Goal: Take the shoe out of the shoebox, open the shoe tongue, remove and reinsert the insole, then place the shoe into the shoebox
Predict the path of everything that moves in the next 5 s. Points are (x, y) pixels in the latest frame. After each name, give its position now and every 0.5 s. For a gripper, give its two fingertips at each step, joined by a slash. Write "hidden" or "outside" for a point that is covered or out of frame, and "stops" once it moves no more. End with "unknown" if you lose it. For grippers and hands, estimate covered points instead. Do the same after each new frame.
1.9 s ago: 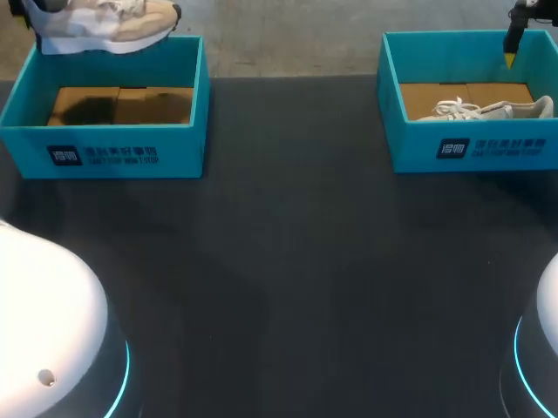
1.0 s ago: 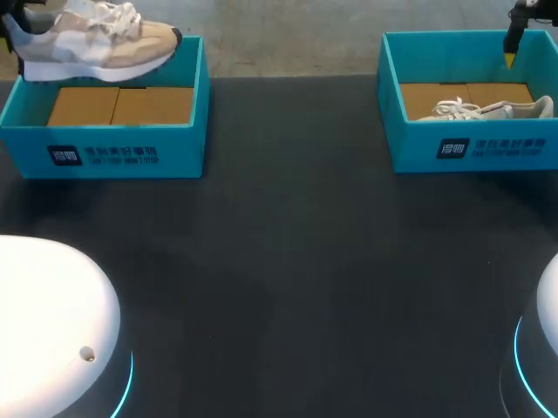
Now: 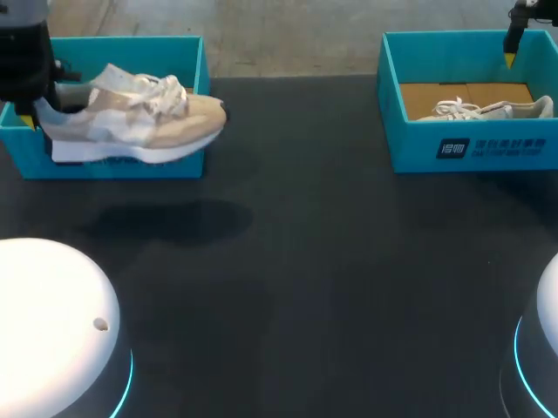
beige and white sneaker: (131, 118) (152, 149) (178, 180) (202, 208) (225, 236) (245, 263) (269, 273) (280, 280) (287, 279) stops
robot's left gripper: (48, 127)/(37, 127) (68, 152)/(58, 152) (94, 179)/(83, 179) (115, 207)/(105, 206) (140, 234)/(130, 234) (159, 257)/(149, 257) (186, 268)/(176, 267) (200, 273)/(190, 272) (206, 276)/(196, 275) (207, 273)/(198, 273) (226, 263)/(186, 261)

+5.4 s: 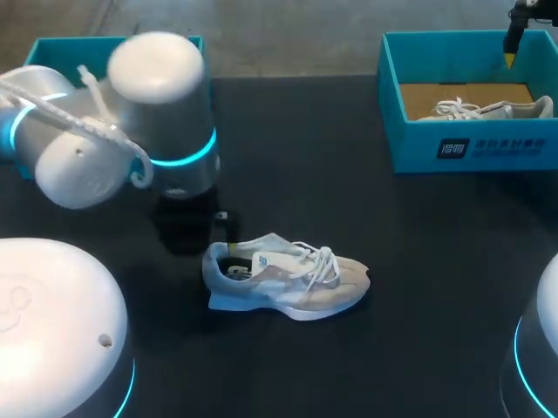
robot's left gripper: (227, 244)/(178, 244) (210, 219)/(160, 231) (187, 209)/(138, 230) (182, 204)/(133, 224) (179, 198)/(137, 230) (165, 215)/(139, 257) (152, 218)/(146, 258) (153, 244)/(148, 283) (160, 255)/(152, 296) (168, 253)/(163, 293) (149, 249)/(139, 288)

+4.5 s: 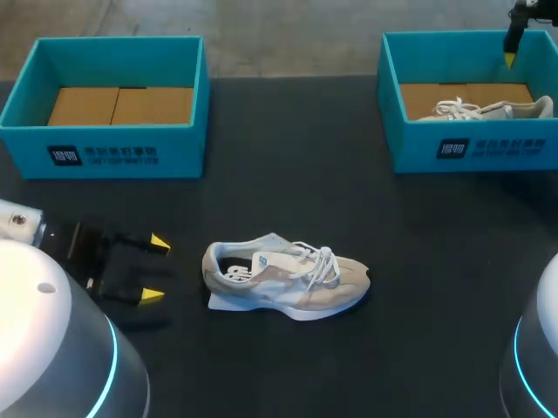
robot's left gripper: (168, 253)/(163, 293) (149, 249)/(139, 288) (141, 249)/(132, 288) (141, 249)/(132, 287) (141, 249)/(131, 287) (141, 249)/(131, 287) (148, 249)/(139, 287) (170, 255)/(161, 293) (192, 255)/(183, 292) (202, 252)/(193, 288) (212, 253)/(202, 290)

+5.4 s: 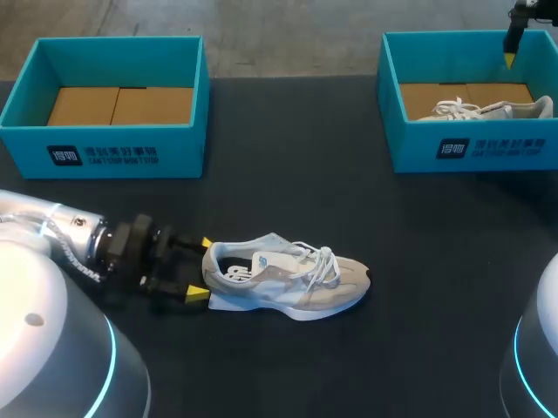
robot's left gripper: (218, 254)/(209, 291) (227, 256)/(219, 293) (237, 258)/(229, 294) (247, 260)/(237, 296) (252, 263)/(242, 300) stops
robot's right gripper: (511, 66)/outside (511, 66)/outside (511, 66)/outside (511, 66)/outside (511, 66)/outside (511, 66)/outside (511, 66)/outside (511, 66)/outside (492, 65)/(542, 68) (428, 82)/(479, 85) (391, 108)/(442, 113)

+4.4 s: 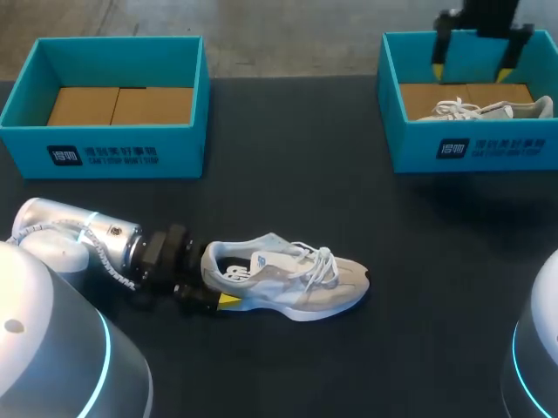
robot's right gripper: (438, 77)/(489, 80) (394, 102)/(445, 108) (389, 108)/(440, 114) (364, 126)/(415, 128) (317, 164)/(367, 167) (292, 181)/(342, 184) (294, 184)/(344, 187) (267, 211)/(318, 210) (252, 235)/(302, 230) (236, 254)/(285, 244) (238, 267)/(284, 252)

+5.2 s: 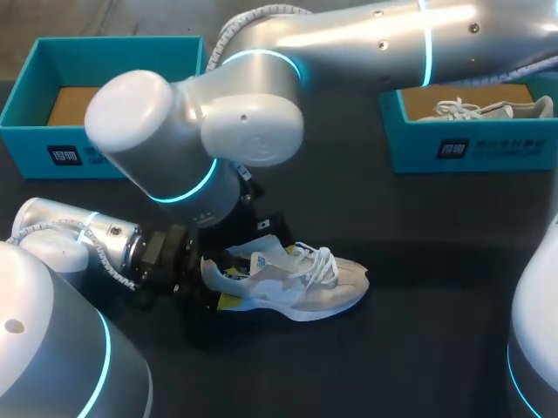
robot's right gripper: (242, 269)/(287, 252) (247, 269)/(290, 251) (257, 271)/(300, 253) (267, 267)/(311, 249) (280, 261)/(325, 244) (275, 262)/(322, 251) (283, 262)/(326, 253) (293, 258)/(314, 256) (293, 258)/(307, 256) (300, 258)/(301, 258) (321, 258)/(323, 258)

